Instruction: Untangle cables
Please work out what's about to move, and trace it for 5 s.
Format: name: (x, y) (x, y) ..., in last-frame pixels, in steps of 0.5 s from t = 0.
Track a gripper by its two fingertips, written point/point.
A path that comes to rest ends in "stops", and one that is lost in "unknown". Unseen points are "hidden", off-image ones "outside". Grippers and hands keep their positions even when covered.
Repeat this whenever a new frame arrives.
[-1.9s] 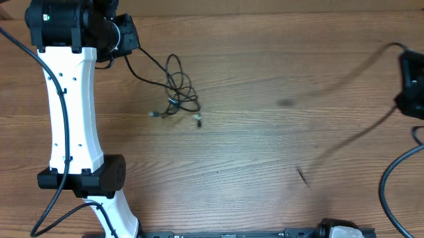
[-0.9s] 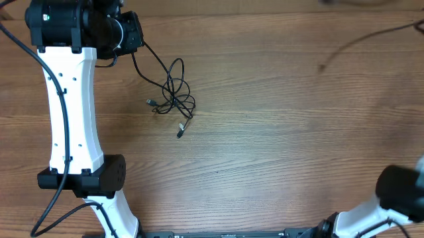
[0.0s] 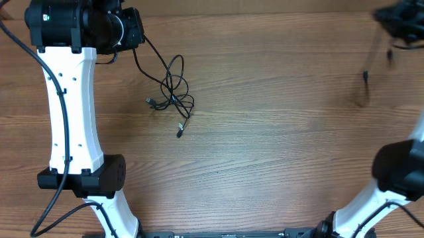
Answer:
black cable with black plugs: (378, 59) (271, 70) (234, 103) (233, 120) (233, 120) (233, 120) (233, 120) (235, 112) (226, 90) (158, 73) (89, 56)
thick black cable with silver plug: (166, 81) (173, 79) (184, 95) (196, 111) (196, 111) (196, 111) (196, 111) (200, 114) (206, 119) (205, 117) (204, 116)
thin black cable with white tag: (176, 104) (179, 106) (181, 111) (185, 118) (185, 118) (185, 118) (185, 118) (188, 119) (193, 120) (191, 119) (189, 117)
robot's left gripper: (140, 37)/(140, 37) (156, 36)/(156, 36) (178, 35)/(179, 35) (176, 57)/(193, 59) (236, 86)/(251, 102) (245, 124)/(251, 141) (241, 131)/(244, 145) (258, 118)/(258, 118) (280, 17)/(280, 17) outside outside
robot's right gripper: (366, 11)/(366, 11) (270, 27)/(270, 27) (250, 52)/(250, 52) (270, 46)/(279, 49) (349, 42)/(361, 53) (361, 48)/(373, 59) (361, 48)/(374, 59) (361, 48)/(374, 58) (361, 48)/(374, 59) (361, 49)/(373, 60) (352, 49)/(365, 58)

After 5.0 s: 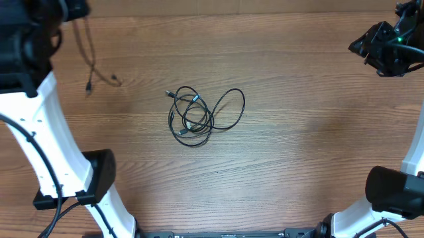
black cable with black plugs: (89, 56) (30, 99) (24, 129) (34, 138) (41, 149) stops
thick black cable with silver plug: (204, 116) (204, 116) (204, 116) (204, 116) (204, 116) (204, 116) (204, 116) (206, 114) (208, 112) (209, 76) (211, 52)
thin black cable with white tag: (189, 117) (189, 117) (189, 117) (189, 117) (189, 117) (189, 117) (189, 117) (189, 117) (190, 117) (195, 93) (200, 82)
robot's left gripper: outside outside outside outside outside (77, 50)/(112, 30) (157, 76)/(192, 75) (171, 105)/(187, 107) (191, 107)/(191, 107) (203, 54)/(203, 54) (200, 5)/(201, 5)
robot's right gripper: (352, 49)/(365, 58) (352, 49)/(365, 58) (352, 49)/(365, 58) (352, 49)/(365, 58) (348, 42)/(362, 52) (345, 41)/(359, 52) (338, 42)/(354, 53) (316, 43)/(335, 53) (309, 46)/(328, 55) (302, 51)/(321, 59) (282, 58)/(302, 63)

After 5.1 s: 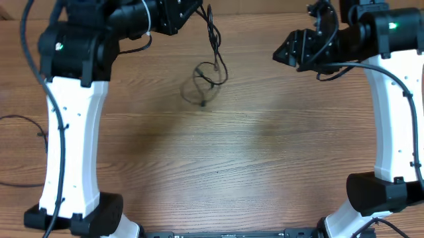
thick black cable with silver plug: (212, 48) (205, 53) (209, 53) (212, 54) (210, 54) (208, 54) (208, 56) (213, 58) (176, 58) (140, 58) (103, 58)
thin black cable with white tag: (201, 81) (207, 90) (204, 89) (208, 92) (208, 91) (205, 93) (205, 93) (212, 97) (225, 93) (239, 89) (252, 86)
robot's left gripper: outside outside outside outside outside outside outside outside outside (89, 5)/(89, 5) (16, 1)/(16, 1)
robot's right gripper: (276, 58)/(297, 63) (250, 59)/(271, 62) (229, 66)/(248, 64) (226, 62)/(228, 61) (221, 60)/(231, 59) (214, 71)/(223, 69) (210, 64)/(218, 62) (234, 80)/(234, 80) (275, 81)/(275, 81) (289, 84)/(289, 84) (318, 94)/(318, 94)

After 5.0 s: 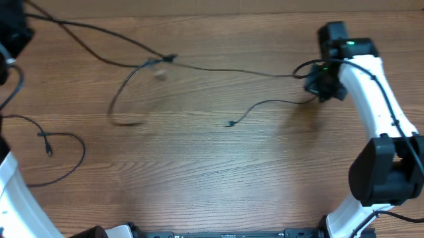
thick black cable with silver plug: (103, 58) (87, 75) (70, 91) (64, 99) (58, 102) (52, 104) (50, 104) stops
thin black cable with white tag: (252, 86) (258, 89) (265, 93) (267, 94) (266, 95) (265, 97) (266, 101) (267, 106) (268, 111) (270, 109) (253, 89)
robot's left gripper: (16, 1)/(16, 1) (2, 29)/(2, 29) outside outside outside (12, 47)/(37, 16) (111, 42)/(140, 28) (209, 74)/(234, 80) (249, 103)/(268, 109) (255, 114)/(256, 114) (240, 64)/(240, 64)
robot's right gripper: (318, 94)/(318, 94) (327, 92)/(327, 92) (330, 89)/(330, 89) (287, 88)/(287, 88) (279, 91)/(279, 91) (260, 74)/(260, 74) (266, 54)/(268, 55) (330, 47)/(341, 55) (339, 54)/(350, 61) (340, 55)/(352, 62) (339, 57)/(351, 65)

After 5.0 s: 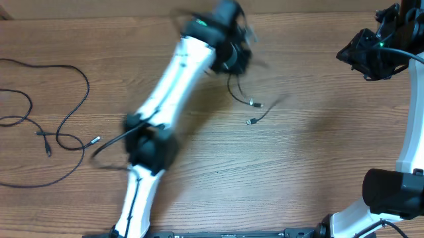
thin black cable with white tag: (253, 89) (99, 17) (46, 91) (38, 91) stops
robot's left gripper: (240, 64)/(240, 64) outside (21, 35)/(54, 12) (25, 69)/(58, 38) (31, 73)/(63, 41) stops
robot's right gripper: (339, 57)/(351, 65) (340, 57)/(352, 64) (339, 57)/(351, 64) (313, 55)/(331, 61) (294, 69)/(330, 69) (307, 95)/(348, 92) (310, 65)/(353, 57) (311, 101)/(354, 91) (303, 133)/(342, 123) (289, 142)/(323, 130) (288, 143)/(321, 129)

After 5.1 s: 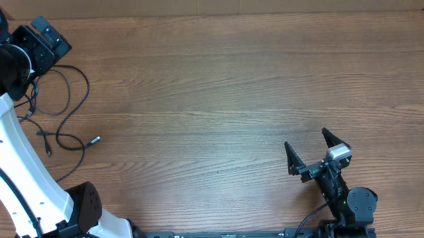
robot's left gripper: (32, 73)/(64, 40) (32, 73)/(64, 40) (37, 77)/(69, 45) (76, 108)/(114, 87) (92, 123)/(129, 114) (96, 137)/(132, 130) (111, 142)/(146, 138) stops

